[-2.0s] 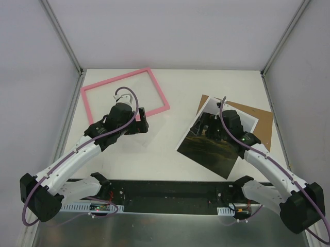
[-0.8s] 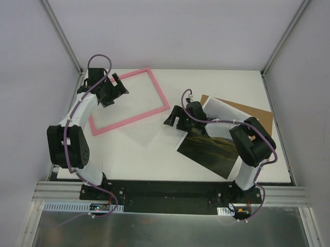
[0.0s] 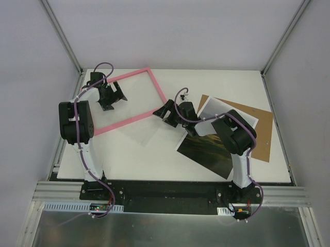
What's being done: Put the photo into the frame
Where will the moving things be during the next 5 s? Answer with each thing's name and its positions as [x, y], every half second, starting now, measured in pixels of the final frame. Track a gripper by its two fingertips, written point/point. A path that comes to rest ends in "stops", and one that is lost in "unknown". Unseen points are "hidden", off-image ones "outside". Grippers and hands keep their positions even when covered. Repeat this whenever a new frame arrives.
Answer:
pink picture frame: [124, 99] [124, 99] [124, 99] [124, 99] [124, 99] [124, 99] [124, 99] [124, 99] [127, 106] [130, 113] [133, 120]
clear plastic sheet: [143, 112] [143, 111] [143, 111] [143, 111] [147, 108] [189, 101] [221, 102] [228, 103] [230, 104] [232, 104] [234, 105]
robot's left gripper: [114, 107]/[127, 99] [115, 108]/[128, 100] [115, 108]/[128, 100] [116, 109]/[128, 100] [108, 97]/[122, 87] [117, 105]/[131, 99] [135, 102]/[148, 106] [139, 112]/[150, 119] [146, 116]/[150, 117] [161, 116]/[163, 116] [158, 117]/[168, 118]
robot's right gripper: [154, 113]/[163, 119] [158, 114]/[163, 120] [154, 112]/[158, 117] [154, 112]/[156, 114] [161, 112]/[161, 112] [199, 96]/[199, 96] [229, 102]/[229, 102] [229, 105]/[229, 105] [231, 105]/[231, 105] [235, 106]/[235, 106] [235, 107]/[235, 107]

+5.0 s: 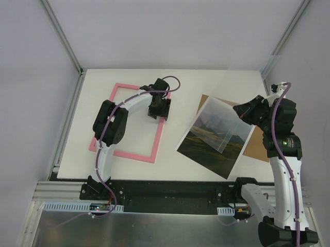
pink picture frame: [133, 120] [141, 109] [150, 99] [159, 86] [169, 91] [179, 98] [172, 101] [165, 104] [155, 108] [150, 111] [150, 107]
robot's left gripper: [158, 118]/[167, 120] [158, 127]/[165, 129] [160, 128]/[161, 128] [183, 90]/[186, 90] [190, 81]/[190, 79] [182, 79]/[182, 77] [176, 85]/[176, 82] [165, 89]/[165, 84] [147, 99]/[149, 96] [135, 108]/[137, 106] [134, 99]/[137, 98]
robot's right gripper: [235, 107]/[235, 107] [235, 108]/[235, 108] [235, 109]/[235, 109] [241, 105]/[241, 105] [244, 107]/[244, 107] [243, 107]/[243, 107] [242, 107]/[242, 107] [241, 107]/[241, 107] [239, 109]/[239, 109] [238, 109]/[238, 109] [239, 106]/[239, 106]

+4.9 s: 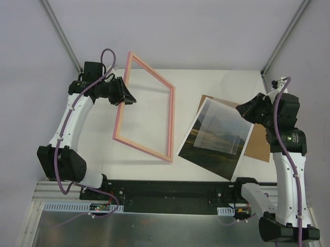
pink picture frame: [148, 108] [161, 104] [166, 112] [166, 119] [165, 123] stops
clear plastic sheet: [230, 109] [236, 100] [234, 101] [228, 102] [201, 102] [181, 107] [171, 112] [167, 114] [164, 115] [164, 117] [164, 118]
robot's left gripper: [134, 101]/[136, 100] [144, 101]/[145, 99] [148, 109]/[149, 107] [145, 118]/[148, 113] [119, 125]/[134, 117] [111, 126]/[126, 117] [115, 141]/[130, 131] [117, 144]/[130, 133] stops
robot's right gripper: [238, 107]/[238, 107] [246, 96]/[246, 96] [244, 96]/[244, 96] [235, 98]/[235, 98] [211, 97]/[211, 97] [186, 98]/[186, 98] [182, 106]/[182, 106] [177, 105]/[177, 105] [173, 106]/[173, 106] [173, 109]/[173, 109] [175, 112]/[175, 112]

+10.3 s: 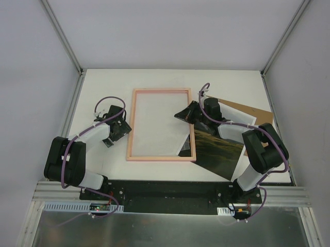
robot's right gripper: [175, 115]/[175, 115] [175, 118]/[175, 118] [176, 119]/[176, 119] [177, 120]/[177, 120] [175, 122]/[175, 122] [175, 122]/[175, 122] [174, 122]/[175, 122] [174, 123]/[177, 124] [178, 122]/[183, 125] [187, 118]/[193, 121] [188, 127]/[195, 128]

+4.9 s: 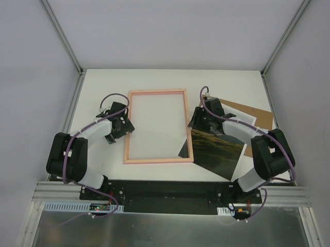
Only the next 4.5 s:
pink picture frame: [158, 125] [158, 125] [158, 125] [158, 125] [155, 123] [149, 123] [142, 122] [139, 121] stops
clear plastic sheet: [158, 125] [158, 125] [158, 125] [158, 125] [155, 123] [149, 123] [142, 122] [139, 121] stops
robot's left gripper: [115, 140]/[130, 132] [116, 137]/[131, 127] [115, 142]/[130, 133] [115, 143]/[130, 134] [114, 140]/[130, 131] [113, 136]/[129, 127] [121, 135]/[137, 128] [171, 127]/[187, 127] [182, 129]/[197, 130] [186, 126]/[201, 128]
robot's right gripper: [189, 126]/[196, 127] [189, 144]/[197, 144] [189, 154]/[198, 153] [189, 156]/[196, 155] [189, 150]/[190, 150] [173, 147]/[175, 147] [178, 139]/[190, 140] [229, 142]/[242, 152] [233, 145]/[244, 158] [231, 144]/[242, 157]

